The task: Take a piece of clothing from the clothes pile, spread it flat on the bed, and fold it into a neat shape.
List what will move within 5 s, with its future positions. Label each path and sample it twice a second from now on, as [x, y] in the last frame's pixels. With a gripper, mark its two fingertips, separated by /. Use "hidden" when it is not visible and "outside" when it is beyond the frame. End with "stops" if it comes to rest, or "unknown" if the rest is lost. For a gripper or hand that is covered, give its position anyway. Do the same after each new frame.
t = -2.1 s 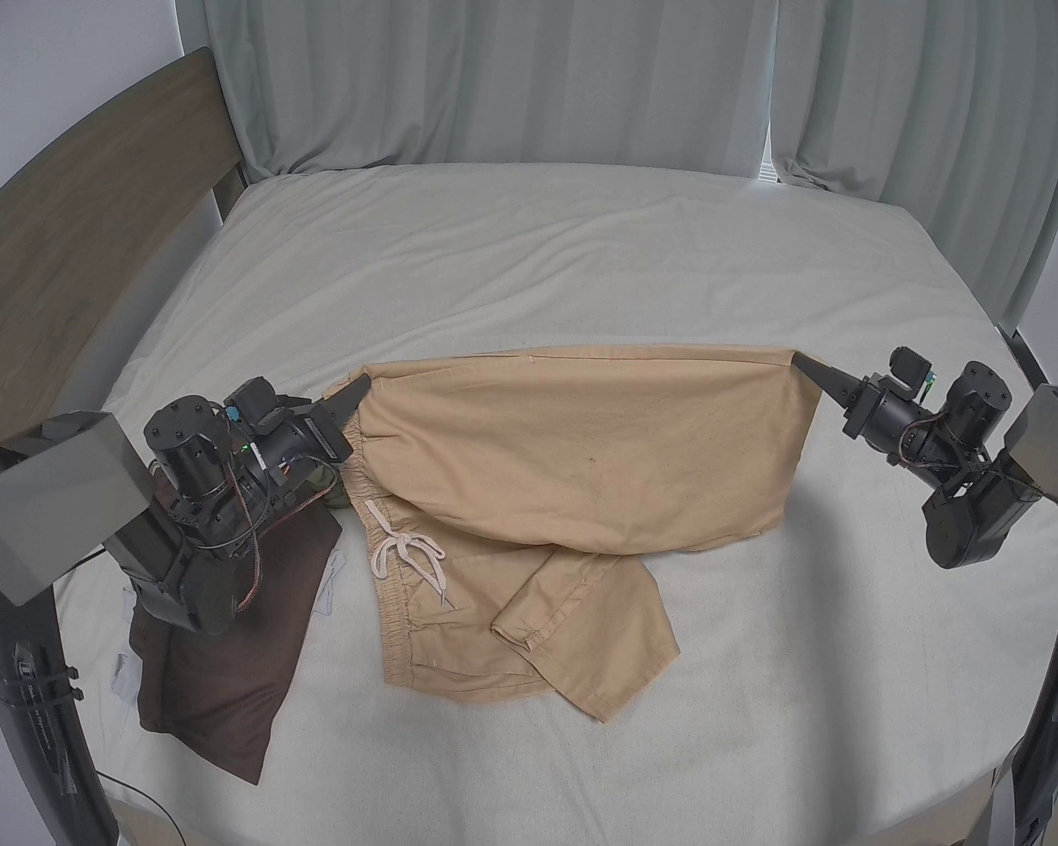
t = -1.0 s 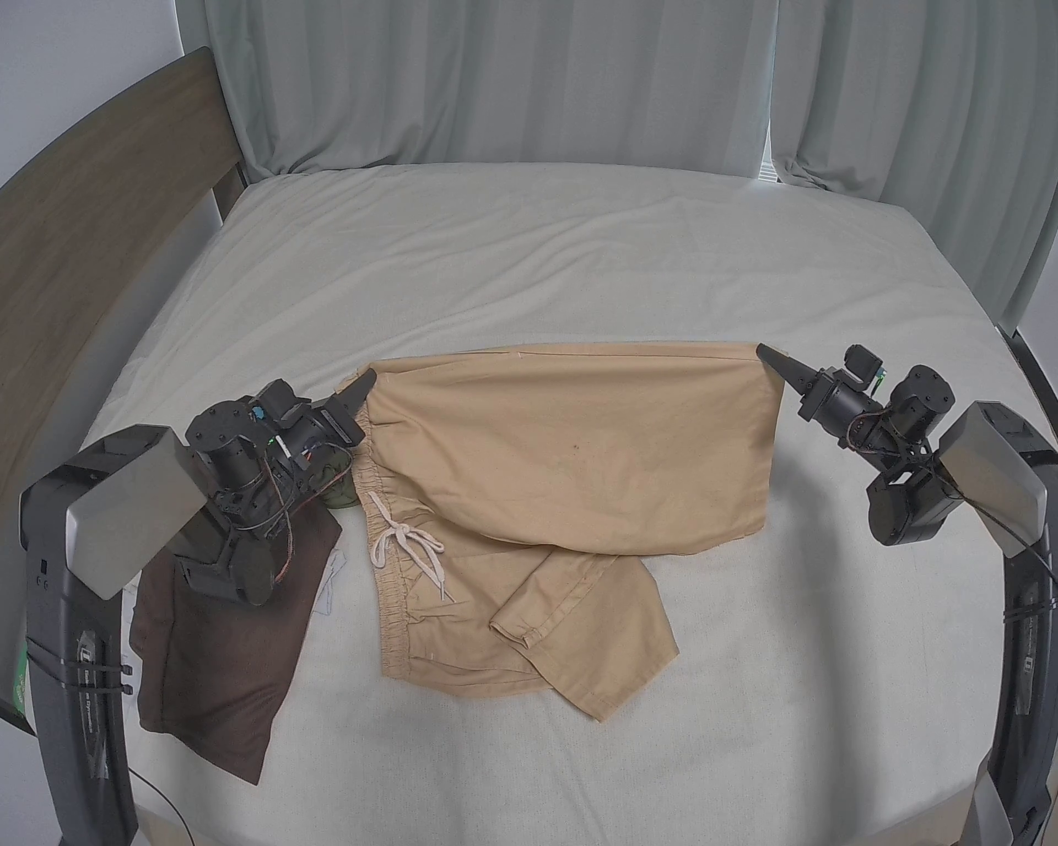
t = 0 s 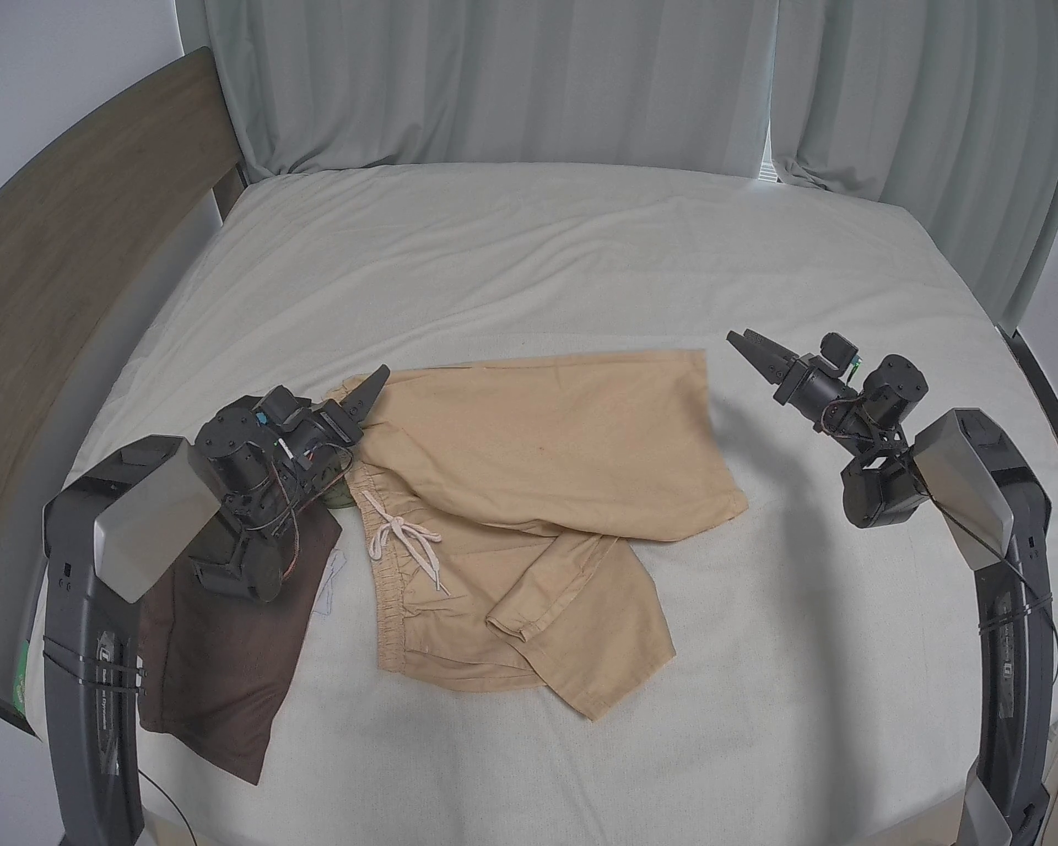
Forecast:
robot's left gripper: [349, 384]/[381, 370] [343, 423]/[380, 397] [307, 475]/[350, 450] [286, 488]/[337, 485] [293, 497]/[350, 506] [297, 504]/[354, 514] stops
robot's right gripper: [734, 333]/[750, 332] [730, 359]/[751, 356] [708, 423]/[734, 413] [647, 512]/[674, 484] [610, 560]/[643, 522] [548, 599]/[590, 563] [519, 628]/[564, 599] [514, 646]/[558, 628] [505, 636]/[550, 623] [493, 622]/[536, 616] [523, 618]/[526, 617]

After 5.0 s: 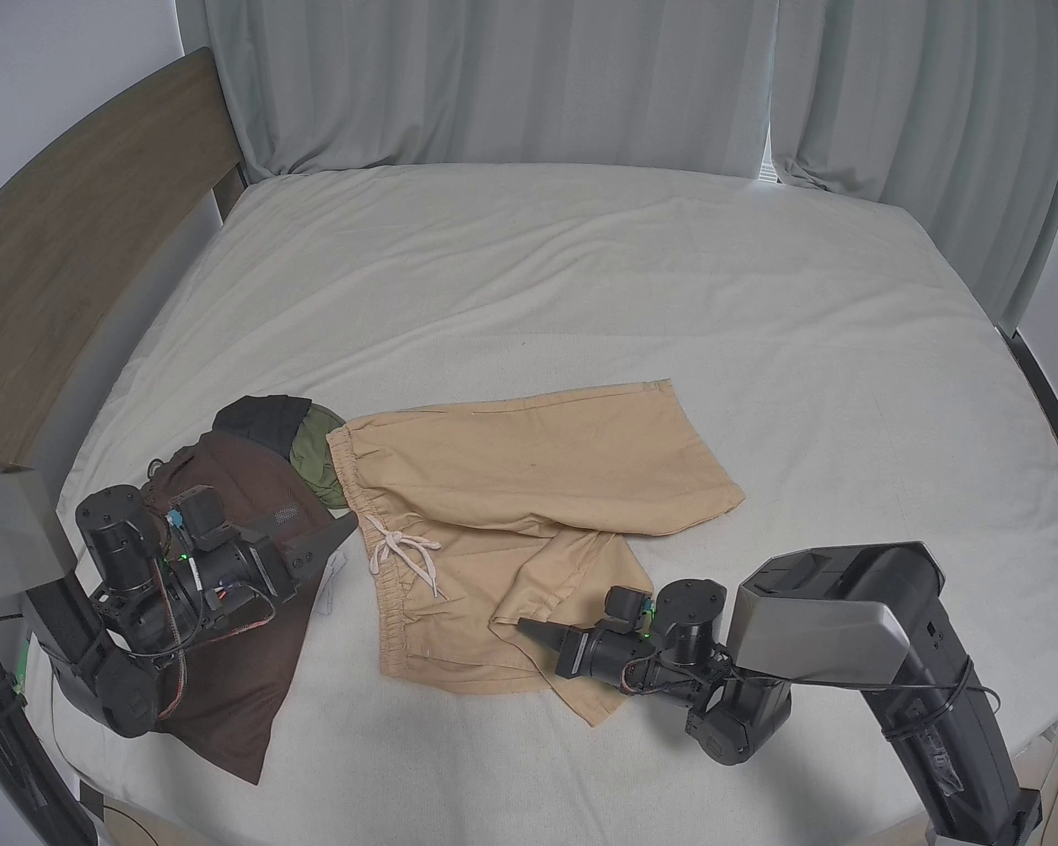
tan drawstring shorts: [526, 532] [527, 532] [532, 532] [538, 533] stops
robot's right gripper: [523, 618]/[526, 617] [602, 583]/[605, 583] [695, 540]/[698, 541] [714, 527]/[716, 528] [737, 495]/[739, 495] [743, 478]/[745, 479] [735, 473]/[738, 474] [725, 524]/[764, 530] [754, 578]/[793, 583] [703, 622]/[743, 619] [675, 627]/[715, 625]

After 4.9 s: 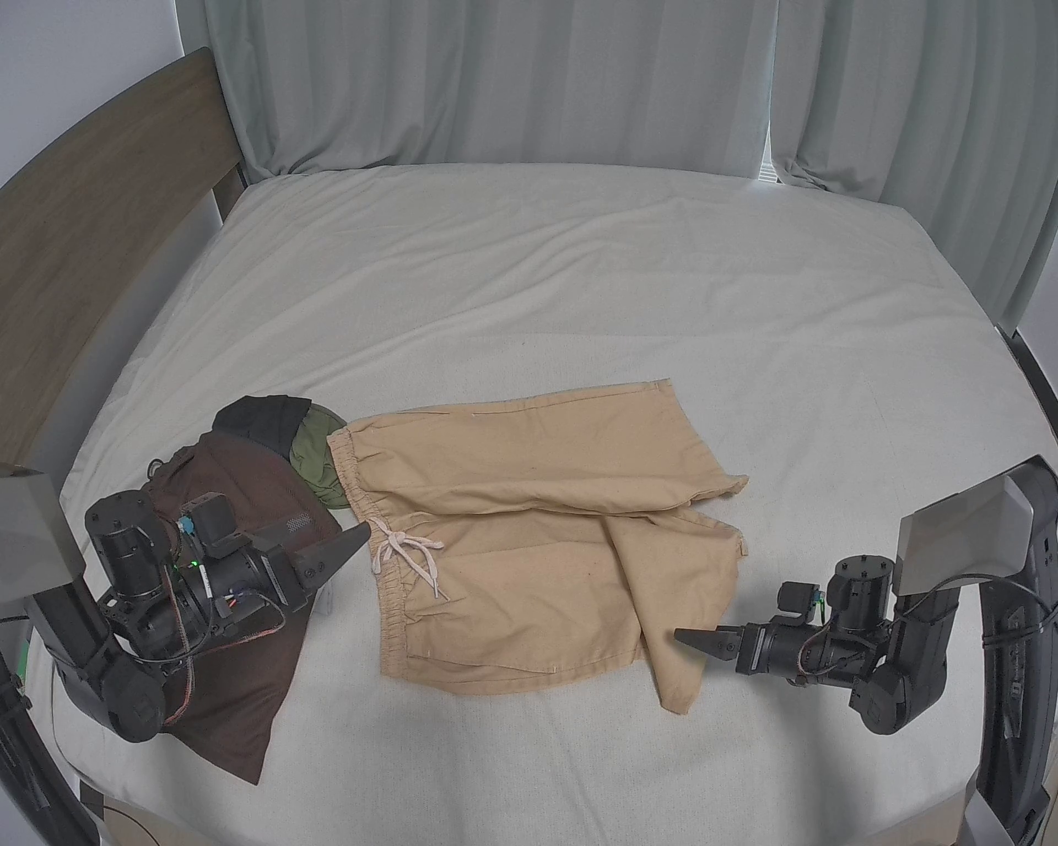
robot's left gripper: [308, 514]/[364, 527] [308, 514]/[364, 527] [308, 515]/[365, 528] [317, 528]/[374, 542] [319, 536]/[377, 552] [324, 560]/[381, 575] [326, 565]/[383, 579] [325, 564]/[382, 578] [323, 560]/[380, 574] [326, 562]/[383, 578] [327, 566]/[384, 583]
robot's right gripper: [679, 629]/[719, 627] [697, 623]/[701, 623] [754, 582]/[756, 583] [752, 559]/[754, 559] [742, 565]/[769, 565] [741, 612]/[782, 613] [731, 636]/[767, 645] [707, 635]/[741, 651] [730, 596]/[759, 620] [764, 588]/[786, 615] [761, 639]/[793, 643]

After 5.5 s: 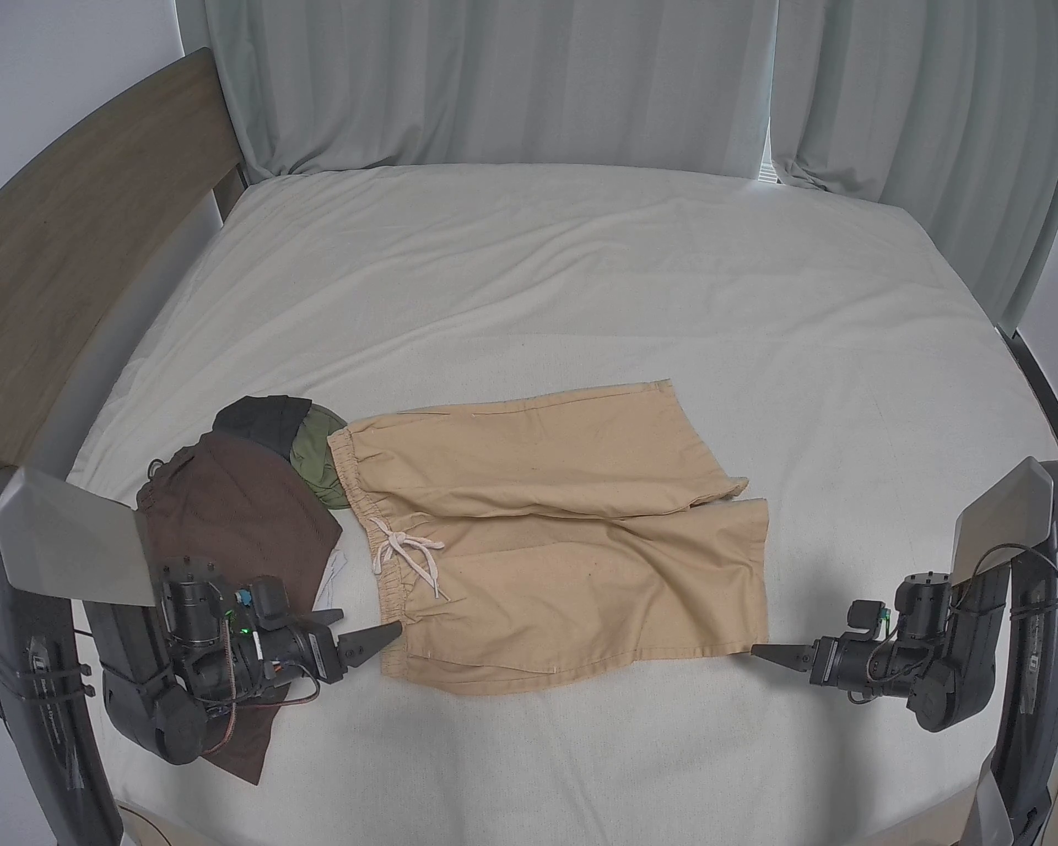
robot's left gripper: [341, 609]/[397, 623] [363, 644]/[416, 657] [384, 656]/[435, 659] [399, 663]/[445, 663] [395, 649]/[400, 649] [391, 640]/[395, 640] [391, 638]/[395, 638] [390, 640]/[395, 640] [391, 641]/[395, 641] [390, 643]/[394, 643] [373, 674]/[376, 675]
robot's right gripper: [756, 650]/[789, 654] [756, 651]/[789, 655] [756, 651]/[788, 655] [755, 652]/[788, 656] [752, 655]/[783, 658] [728, 646]/[758, 646] [722, 643]/[751, 642] [734, 631]/[761, 629] [745, 625]/[761, 624] [755, 630]/[756, 630] [759, 655]/[760, 655]

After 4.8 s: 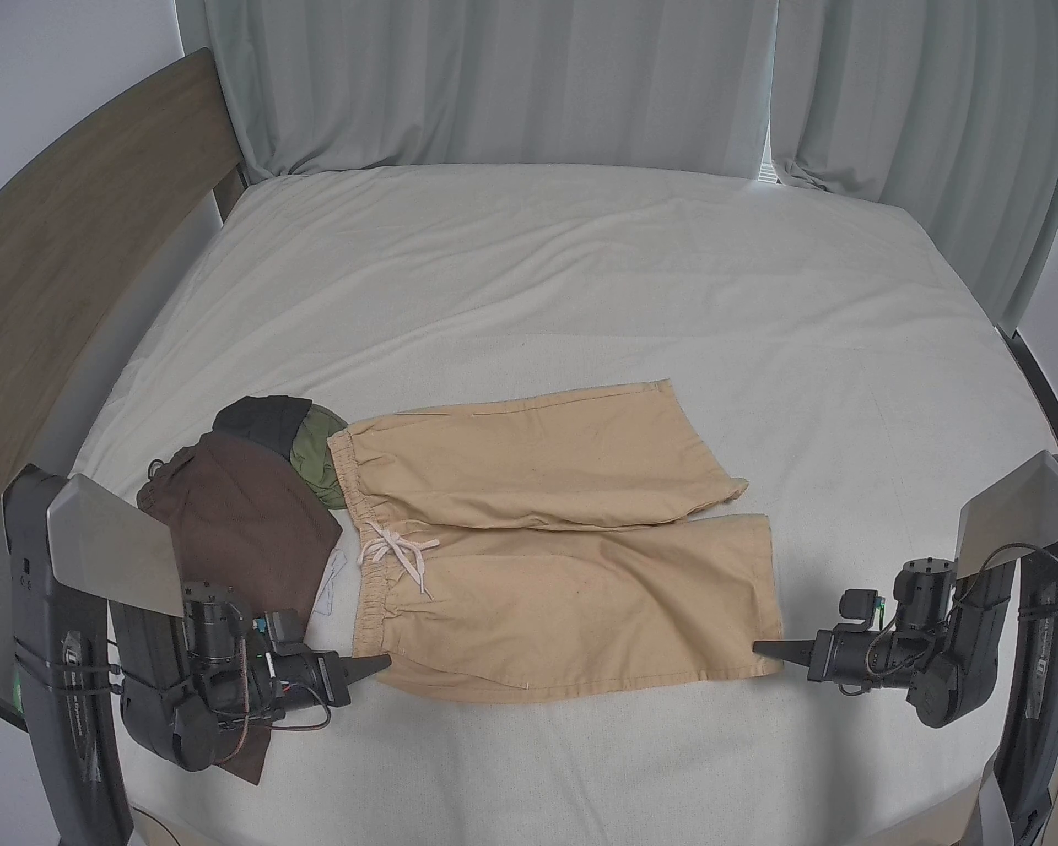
tan drawstring shorts: [555, 545] [552, 559] [549, 572] [549, 575] [549, 575] [549, 582] [550, 585] [550, 575] [551, 559] [553, 548] [555, 541]
robot's left gripper: [384, 658]/[388, 658] [362, 690]/[365, 691] [365, 699]/[368, 700] [367, 700]/[370, 702] [366, 700]/[370, 701] [358, 713]/[360, 715] [366, 723]/[369, 725] [362, 681]/[365, 683] [357, 643]/[359, 644] [359, 610]/[362, 612] [360, 598]/[364, 599]
robot's right gripper: [757, 643]/[758, 643] [762, 677]/[763, 676] [753, 693]/[766, 689] [741, 704]/[772, 695] [756, 702]/[758, 701] [759, 712]/[761, 711] [765, 707]/[766, 706] [770, 675]/[772, 675] [777, 648]/[778, 647] [782, 627]/[783, 625] [789, 608]/[790, 607]

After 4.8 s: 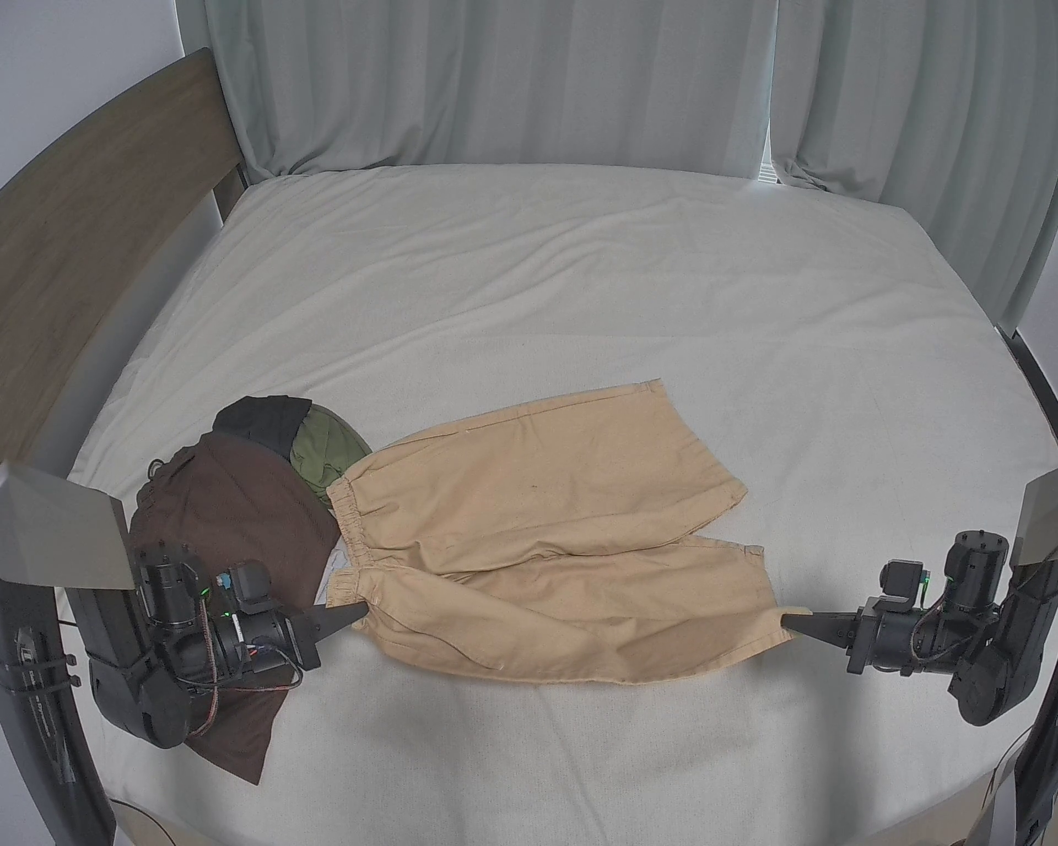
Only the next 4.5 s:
tan drawstring shorts: [554, 544] [555, 540] [555, 539] [554, 535] [551, 525] [551, 514] [559, 501] [559, 495] stops
robot's left gripper: [360, 605]/[364, 606] [360, 594]/[363, 596] [358, 593]/[362, 595] [355, 586]/[358, 587] [352, 585]/[356, 586] [346, 580]/[350, 581] [337, 561]/[340, 561] [333, 542]/[336, 542] [332, 530]/[335, 530] [340, 518]/[343, 517]
robot's right gripper: [786, 616]/[787, 615] [794, 596]/[795, 595] [800, 588]/[801, 587] [799, 584]/[800, 582] [811, 549]/[812, 548] [810, 503]/[811, 502] [798, 439]/[799, 439] [781, 402]/[781, 402] [756, 379]/[757, 380] [732, 378]/[732, 378]

